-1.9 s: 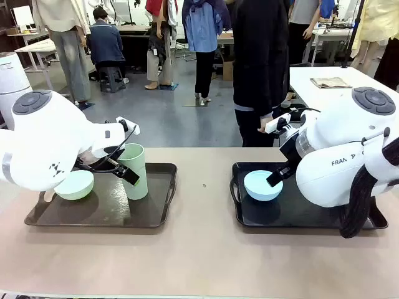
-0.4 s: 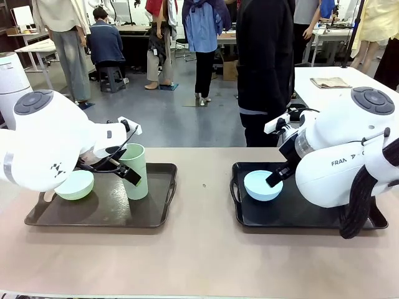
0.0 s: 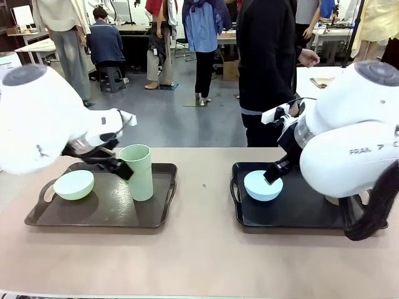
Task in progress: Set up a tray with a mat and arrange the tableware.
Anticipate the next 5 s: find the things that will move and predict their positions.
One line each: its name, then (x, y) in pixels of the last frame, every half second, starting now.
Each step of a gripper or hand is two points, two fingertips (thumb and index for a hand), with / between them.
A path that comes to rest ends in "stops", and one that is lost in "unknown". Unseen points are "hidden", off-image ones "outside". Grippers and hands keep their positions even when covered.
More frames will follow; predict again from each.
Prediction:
beige cloth mat: (330, 83) (330, 83) (330, 83) (330, 83) (331, 79) (331, 68) (327, 48) (307, 44) (289, 53) (288, 66) (286, 79)
hand on the left: (297, 110)/(293, 116) (305, 97)/(299, 105) (300, 93)/(295, 101) (321, 87)/(321, 92) (336, 81)/(339, 86) (338, 73)/(340, 79) (329, 50)/(329, 56) (299, 43)/(299, 48) (273, 49)/(271, 54) (271, 60)/(268, 66) (269, 71)/(265, 77)
hand on the right: (319, 59)/(314, 65) (327, 63)/(322, 68) (301, 65)/(302, 71) outside outside (325, 56)/(329, 61) (318, 39)/(324, 42) (309, 33)/(314, 38) (302, 39)/(306, 46) (303, 52)/(306, 59) (303, 65)/(306, 73)
robot's left gripper: (127, 181)/(105, 168) (95, 185)/(68, 174) (102, 176)/(82, 173) (73, 170)/(67, 174) (75, 149)/(82, 162) stops
robot's right gripper: (293, 168)/(269, 182) (330, 194)/(302, 207) (325, 189)/(307, 192) (373, 197)/(374, 191) (375, 185)/outside stops

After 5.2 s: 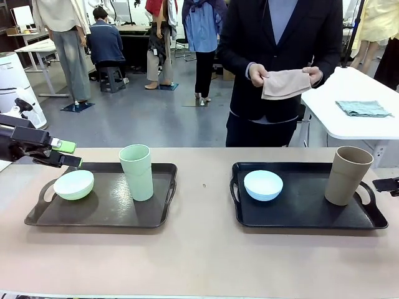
beige cloth mat: (286, 84) (294, 97) (306, 106) (317, 114) (317, 113) (298, 104) (280, 90) (276, 95) (276, 96) (280, 93) (284, 89)
hand on the left: (269, 75)/(264, 82) (274, 90)/(270, 95) (285, 99)/(280, 106) (295, 108)/(289, 114) (295, 105)/(290, 112) (283, 89)/(282, 96) (284, 65)/(285, 72) (283, 64)/(282, 74) (281, 64)/(278, 74) (276, 65)/(273, 74) (271, 66)/(268, 73)
hand on the right: (303, 70)/(306, 78) (310, 78)/(314, 87) (324, 86)/(328, 95) (335, 93)/(340, 103) (336, 92)/(341, 102) (314, 92)/(318, 103) (299, 70)/(295, 83) (291, 66)/(290, 77) (289, 63)/(290, 72) (297, 62)/(299, 70) (305, 60)/(308, 67)
robot's left gripper: (75, 150)/(81, 163) (75, 150)/(81, 163) (75, 150)/(81, 163) (75, 150)/(81, 163) (92, 134)/(88, 141) (124, 105)/(104, 106) (173, 113)/(146, 113) (203, 120)/(172, 117) (197, 116)/(166, 115) (214, 123)/(182, 119) (249, 137)/(217, 126)
robot's right gripper: (377, 186)/outside (377, 186)/outside (377, 186)/outside (378, 186)/outside outside outside outside (390, 165)/outside (396, 163)/outside (389, 155)/(398, 181) (378, 170)/(385, 190)

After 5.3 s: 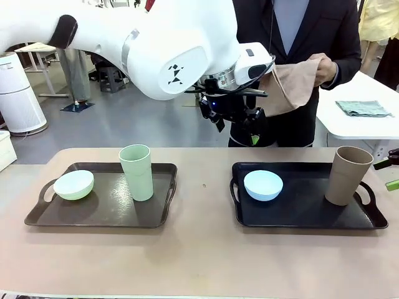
light blue bowl: (263, 185) (263, 185) (263, 185) (263, 185) (263, 185) (263, 185) (263, 185) (263, 185) (264, 185) (267, 186) (270, 176)
brown cup: (347, 175) (347, 175) (344, 174) (339, 173) (333, 172) (331, 171) (331, 171) (330, 171) (330, 171) (329, 172) (334, 165)
beige cloth mat: (287, 87) (288, 90) (279, 85) (267, 78) (265, 83) (270, 90) (272, 93) (272, 96) (267, 84) (259, 85) (266, 82)
hand on the left: (268, 67)/(266, 72) (255, 71)/(253, 77) (261, 53)/(259, 59) (272, 29)/(270, 36) (285, 25)/(286, 34) (286, 37)/(286, 46) (281, 44)/(280, 51) (273, 49)/(270, 55) (229, 36)/(227, 43) (210, 30)/(207, 35) (213, 27)/(210, 32)
hand on the right: (310, 59)/(314, 66) (322, 76)/(320, 83) (316, 81)/(313, 90) (306, 83)/(304, 94) (295, 51)/(293, 62) (290, 40)/(289, 48) (286, 44)/(287, 50) (284, 48)/(282, 52) (304, 39)/(301, 43) (315, 35)/(310, 40) (327, 31)/(322, 37)
robot's left gripper: (255, 140)/(224, 129) (255, 136)/(224, 125) (263, 150)/(231, 141) (271, 168)/(240, 158) (259, 168)/(230, 162) (262, 168)/(233, 163) (269, 178)/(239, 175) (265, 182)/(236, 179) (254, 185)/(248, 184) (253, 184)/(252, 184) (253, 185)/(252, 185)
robot's right gripper: (375, 169)/(387, 188) (376, 171)/(387, 190) (364, 171)/(375, 188) (358, 164)/(365, 179) (335, 162)/(343, 178) (331, 164)/(340, 180) (324, 165)/(333, 181) (322, 166)/(332, 183) (321, 170)/(327, 181) (320, 170)/(326, 182) (320, 176)/(321, 177)

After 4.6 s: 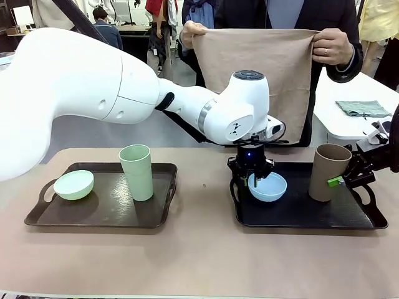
light blue bowl: (267, 186) (271, 173) (275, 160) (279, 143) (281, 129) (281, 131) (281, 131) (281, 131) (281, 131) (281, 131) (280, 139)
brown cup: (329, 172) (335, 163) (341, 154) (354, 134) (367, 113) (367, 116) (367, 116) (367, 116) (367, 116) (367, 116) (364, 124)
beige cloth mat: (257, 85) (268, 81) (278, 76) (285, 94) (292, 142) (303, 180) (309, 198) (310, 203) stops
hand on the left: (206, 29)/(203, 33) (215, 26)/(211, 31) (224, 23)/(220, 30) (229, 53)/(224, 61) (235, 130)/(233, 138) (247, 190)/(251, 202) (245, 196)/(247, 211) (221, 156)/(219, 170) (235, 144)/(234, 155) (242, 137)/(241, 145) (223, 147)/(219, 152)
hand on the right: (317, 34)/(312, 39) (329, 30)/(325, 36) (342, 26)/(337, 33) (354, 54)/(350, 62) (368, 128)/(364, 137) (382, 192)/(380, 203) (382, 210)/(390, 218) (376, 173)/(381, 180) (339, 151)/(340, 157) (309, 137)/(308, 142) (305, 145)/(310, 151)
robot's left gripper: (254, 185)/(251, 184) (253, 185)/(252, 184) (254, 178)/(253, 177) (259, 135)/(258, 135) (260, 128)/(259, 128) (260, 129)/(258, 129) (260, 129)/(258, 129) (260, 129)/(259, 129) (260, 129)/(259, 129) (260, 129)/(259, 129) (259, 134)/(258, 134)
robot's right gripper: (319, 172)/(324, 181) (320, 175)/(321, 178) (321, 165)/(330, 181) (348, 123)/(357, 142) (355, 110)/(366, 130) (355, 112)/(365, 132) (355, 112)/(365, 132) (355, 112)/(365, 132) (355, 112)/(365, 132) (355, 112)/(365, 132) (353, 117)/(363, 137)

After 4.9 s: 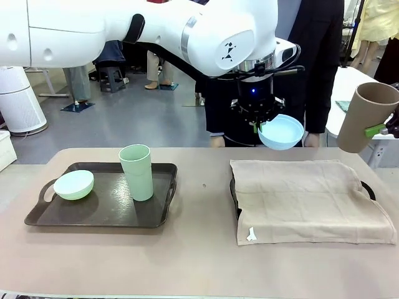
light blue bowl: (281, 132) (279, 169) (277, 177) (276, 184) (273, 186) stops
brown cup: (367, 116) (353, 155) (347, 163) (341, 171) (338, 177) stops
teal cloth mat: (363, 109) (363, 109) (363, 109) (363, 109) (363, 109) (363, 109) (363, 109) (363, 109) (364, 107) (360, 88) (337, 61)
hand on the left: (223, 146)/(219, 152) (226, 148)/(221, 153) outside outside outside (329, 107)/(327, 115) (342, 102)/(339, 110) (358, 104)/(357, 111) (367, 106)/(367, 112) (367, 85)/(366, 91) (347, 59)/(347, 66)
hand on the right: (306, 145)/(310, 151) (302, 145)/(307, 151) (297, 133)/(297, 139) (294, 125)/(291, 133) outside outside (338, 89)/(344, 92) outside outside outside (323, 55)/(334, 52)
robot's left gripper: (260, 130)/(258, 130) (260, 165)/(259, 165) (260, 171)/(258, 171) (257, 182)/(256, 182) (268, 183)/(247, 180) (270, 185)/(247, 182) (268, 177)/(239, 174) (250, 154)/(217, 149) (254, 163)/(222, 158) (256, 160)/(224, 155) (256, 160)/(224, 155)
robot's right gripper: (354, 113)/(365, 133) (342, 150)/(353, 168) (340, 155)/(351, 173) (328, 167)/(340, 185) (328, 169)/(342, 188) (337, 171)/(350, 191) (359, 161)/(370, 181) (392, 139)/outside stops

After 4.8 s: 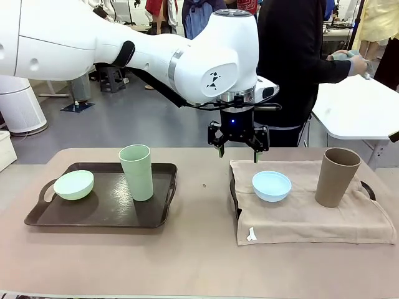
teal cloth mat: (352, 62) (314, 59) (277, 56) (239, 54) (195, 56) (155, 66) (119, 78) (95, 89) (90, 94) (92, 97) (90, 100)
hand on the left: (364, 61)/(365, 69) (321, 55)/(320, 62) (278, 49)/(276, 56) (234, 43)/(231, 50) (197, 44)/(193, 49) (156, 52)/(151, 58) (115, 64)/(110, 71) (86, 76)/(81, 85) (79, 84)/(76, 94) (82, 89)/(80, 98) (80, 92)/(77, 102)
hand on the right: (334, 57)/(347, 53) (306, 50)/(314, 50) (279, 44)/(280, 48) (251, 37)/(246, 45) (204, 41)/(197, 50) (163, 53)/(156, 61) (130, 64)/(125, 72) (108, 70)/(105, 79) (99, 71)/(98, 79) (99, 72)/(98, 80) (99, 76)/(97, 85)
robot's left gripper: (256, 160)/(224, 155) (255, 160)/(224, 155) (226, 134)/(194, 136) (179, 127)/(150, 135) (148, 107)/(137, 130) (120, 135)/(121, 162) (125, 119)/(125, 147) (3, 93)/(21, 134) outside/(7, 144) stops
robot's right gripper: (392, 141)/outside (393, 140)/outside outside outside outside outside outside outside stops

